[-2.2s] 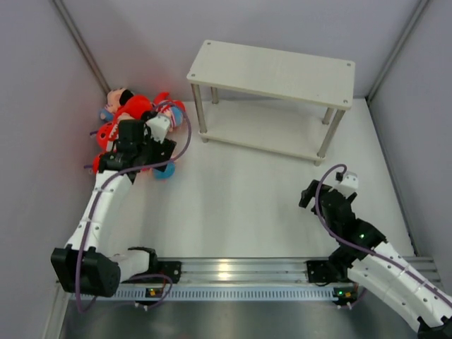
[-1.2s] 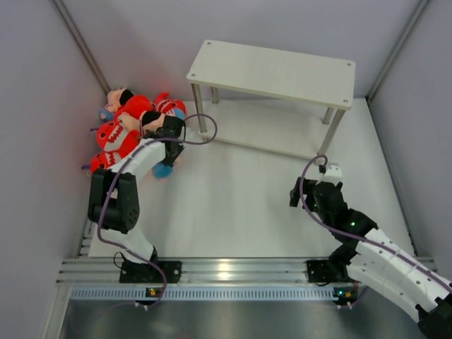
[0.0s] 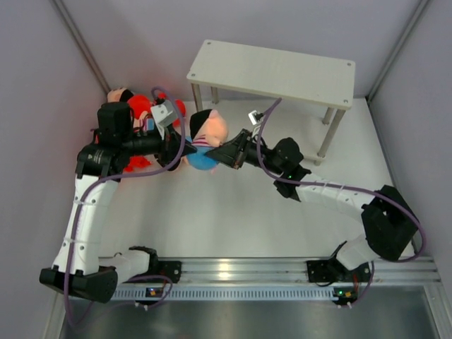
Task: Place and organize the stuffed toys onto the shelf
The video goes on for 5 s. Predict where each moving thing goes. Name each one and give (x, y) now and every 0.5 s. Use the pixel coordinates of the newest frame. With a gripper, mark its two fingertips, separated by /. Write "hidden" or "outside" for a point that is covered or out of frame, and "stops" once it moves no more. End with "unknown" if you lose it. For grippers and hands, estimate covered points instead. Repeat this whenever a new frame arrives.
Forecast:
boy doll in striped shirt: (206, 138) (253, 147) (285, 136) (300, 125) (305, 123) stops
boy doll in striped shirt: (174, 152) (174, 152) (174, 152) (174, 152) (174, 152) (174, 152) (174, 152) (174, 152) (176, 154) (178, 162) (181, 169)
robot's left gripper: (197, 149)/(197, 149) (164, 143)/(185, 159) (157, 150)/(178, 164) (156, 151)/(178, 165) (156, 153)/(178, 167) (156, 153)/(177, 167) (145, 160)/(166, 170) (156, 151)/(174, 160) (165, 160)/(166, 161) (168, 176)/(169, 177) (168, 177)/(169, 177)
robot's right gripper: (205, 152)/(205, 152) (246, 152)/(248, 151) (284, 147)/(285, 147) (297, 134)/(299, 133) (292, 137)/(306, 132) (291, 135)/(311, 127) (274, 143)/(296, 131) (266, 151)/(287, 137) (245, 178)/(259, 156) (202, 184)/(201, 166) (195, 172)/(191, 155)

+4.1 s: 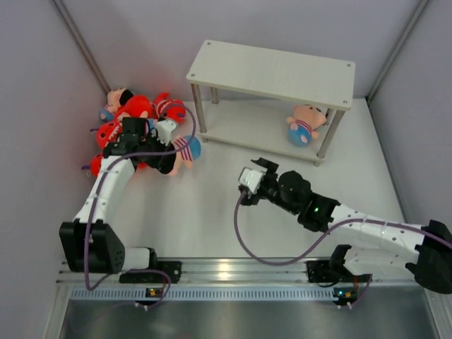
boy doll in striped shirt: (177, 155) (179, 163) (181, 170) (183, 171) (180, 167) (189, 168) (202, 168) (211, 168) (215, 170) (212, 165) (208, 162)
robot's left gripper: (165, 160)/(166, 161) (168, 177)/(169, 178) (168, 177)/(169, 177) (168, 175)/(169, 176) (167, 175)/(168, 176) (166, 169)/(173, 175) (162, 140)/(180, 158) (178, 157)/(193, 173) (199, 152)/(212, 172) (203, 159)/(203, 159) (198, 157)/(198, 157)
robot's right gripper: (239, 185)/(250, 161) (200, 181)/(198, 164) (195, 173)/(190, 156) (204, 185)/(201, 167) (194, 173)/(192, 155) (196, 167)/(196, 165) (213, 178)/(214, 177) (222, 182)/(222, 181) (220, 184)/(220, 184) (225, 177)/(239, 169) (220, 210)/(216, 190)

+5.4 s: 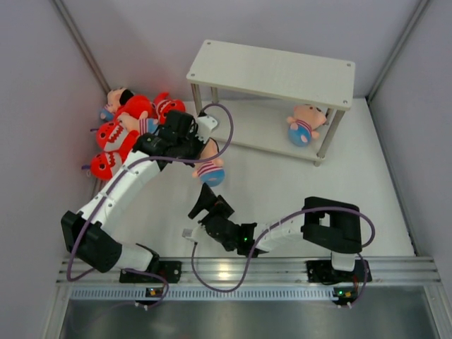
boy doll in striped shirt: (208, 162) (209, 160) (210, 156) (216, 151) (235, 143) (254, 128) (262, 116) (266, 120) stops
robot's left gripper: (198, 157)/(198, 157) (199, 157)/(199, 157) (199, 155)/(199, 155) (197, 151)/(204, 158) (184, 141)/(203, 160) (167, 143)/(188, 161) (166, 143)/(187, 161) (167, 143)/(188, 161) (156, 143)/(178, 158) (140, 130)/(158, 135) (145, 127)/(160, 131)
robot's right gripper: (218, 195)/(204, 184) (209, 187)/(199, 175) (215, 179)/(208, 170) (212, 171)/(212, 170) (233, 166)/(233, 165) (250, 137)/(250, 136) (258, 130)/(258, 128) (258, 140)/(264, 123) (251, 134)/(262, 112) (248, 139)/(266, 116) (244, 149)/(262, 124)

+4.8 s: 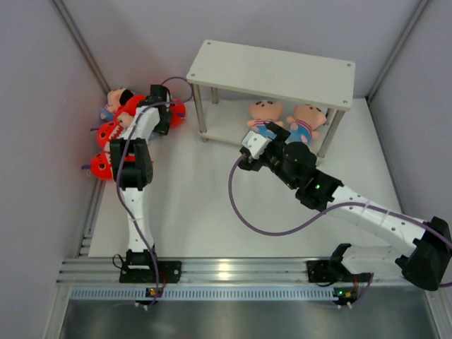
boy doll in striped shirt: (136, 127) (135, 126) (132, 128) (156, 158) (192, 168) (208, 155) (210, 143) (231, 126) (229, 111) stops
red plush shark: (119, 141) (119, 140) (112, 147) (112, 177) (112, 185) stops
red plush shark: (114, 165) (114, 164) (108, 169) (91, 183) (87, 186) stops
robot's left gripper: (145, 131)/(160, 135) (144, 126)/(154, 130) (141, 134)/(141, 134) (156, 158)/(156, 158) (204, 191)/(204, 191) (206, 168)/(206, 168) (207, 150)/(207, 150) (224, 134)/(224, 134) (224, 119)/(224, 119) (223, 118)/(220, 124) (225, 113)/(216, 130)
robot's right gripper: (245, 147)/(263, 123) (244, 149)/(261, 125) (243, 155)/(260, 130) (245, 166)/(263, 140) (248, 168)/(266, 143) (260, 174)/(280, 150) (295, 189)/(320, 171) (309, 192)/(334, 173) (302, 188)/(328, 167) (296, 185)/(322, 163) (293, 186)/(318, 164)

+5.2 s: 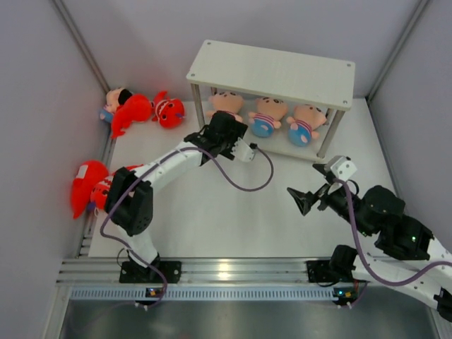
red plush shark: (112, 188) (112, 188) (112, 188) (110, 186) (123, 167) (158, 167) (169, 167) (184, 142) (211, 98) (304, 49) (320, 63)
robot's left gripper: (228, 120)/(220, 139) (196, 145)/(200, 170) (93, 169)/(119, 176) (99, 193)/(118, 196) (119, 175)/(119, 175) (150, 162)/(150, 162) (160, 158)/(160, 159) (160, 158)/(160, 158) (132, 118)/(137, 142) (109, 135)/(132, 155) (117, 151)/(140, 168)
robot's right gripper: (288, 187)/(312, 165) (272, 192)/(293, 168) (254, 193)/(272, 168) (241, 190)/(258, 166) (228, 182)/(244, 159) (226, 144)/(244, 125) (184, 175)/(198, 153) (177, 167)/(177, 167) (203, 127)/(204, 126) (321, 56)/(322, 56) (319, 72)/(329, 74)

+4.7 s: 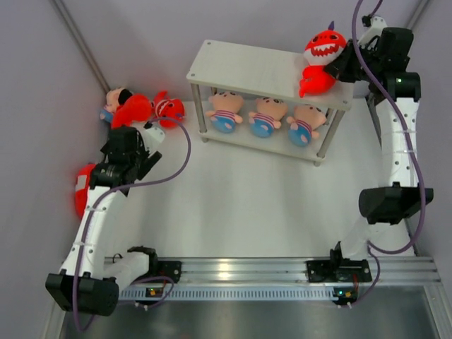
red plush shark: (90, 189) (90, 189) (90, 189) (88, 187) (90, 168) (103, 128) (123, 126) (132, 125) (187, 113) (225, 127) (228, 148)
robot's left gripper: (115, 147)/(138, 164) (118, 151)/(140, 168) (117, 157)/(139, 172) (73, 178)/(99, 182) (88, 178)/(89, 178) (97, 130)/(98, 130) (122, 131)/(122, 131) (124, 132)/(125, 131) (121, 124)/(142, 130) (174, 133)/(191, 152) (186, 145)/(192, 177)
robot's right gripper: (324, 69)/(325, 69) (316, 73)/(335, 76) (327, 66)/(353, 68) (335, 77)/(364, 76) (327, 81)/(356, 78) (186, 146)/(206, 123) (133, 171)/(151, 145) (146, 143)/(148, 141) (188, 134)/(190, 132) (231, 142)/(232, 140) (242, 172)/(242, 170)

